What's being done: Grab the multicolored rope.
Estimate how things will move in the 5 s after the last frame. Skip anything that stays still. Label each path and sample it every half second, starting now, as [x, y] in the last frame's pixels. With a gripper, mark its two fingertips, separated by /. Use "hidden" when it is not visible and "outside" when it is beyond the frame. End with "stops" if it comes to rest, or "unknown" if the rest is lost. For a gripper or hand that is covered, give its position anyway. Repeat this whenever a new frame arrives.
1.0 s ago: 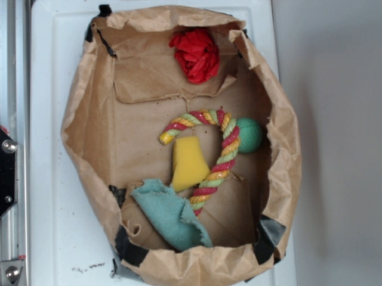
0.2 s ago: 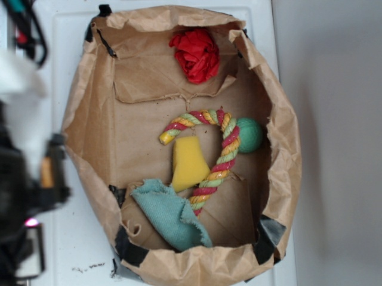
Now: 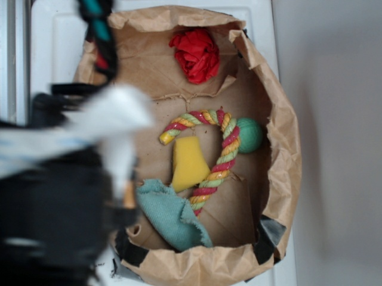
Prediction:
black robot gripper: [66, 158]/[66, 212] [173, 146]/[173, 200] [215, 146]/[215, 200] [220, 136]/[219, 190] [227, 128]/[226, 182] [234, 121]/[234, 174] [243, 116]/[243, 169] [252, 117]/[252, 167] [260, 119]/[260, 170] [257, 118]/[256, 168] [245, 115]/[242, 163]

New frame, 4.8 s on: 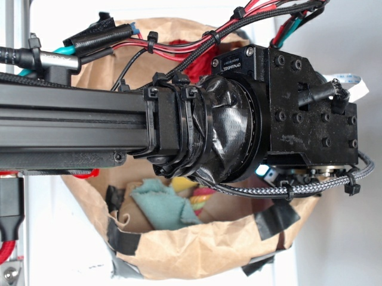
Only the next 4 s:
multicolored twisted rope: [210, 155] [209, 158] [207, 160] [207, 160] [207, 154] [203, 145] [198, 139] [188, 130] [158, 112]
teal cloth: [171, 216] [172, 215] [173, 214] [174, 214] [178, 215] [187, 216] [194, 214] [200, 213] [200, 213]
yellow sponge: [189, 163] [185, 163] [181, 162] [179, 162] [178, 161] [178, 158] [179, 156] stops
black robot gripper: [248, 113]/[246, 164] [241, 118]/[236, 161] [232, 126]/[227, 155] [227, 132]/[223, 150] [226, 126]/[223, 143] [225, 115]/[223, 132] [224, 106]/[223, 124] [217, 96]/[217, 116] [186, 83]/[186, 103]

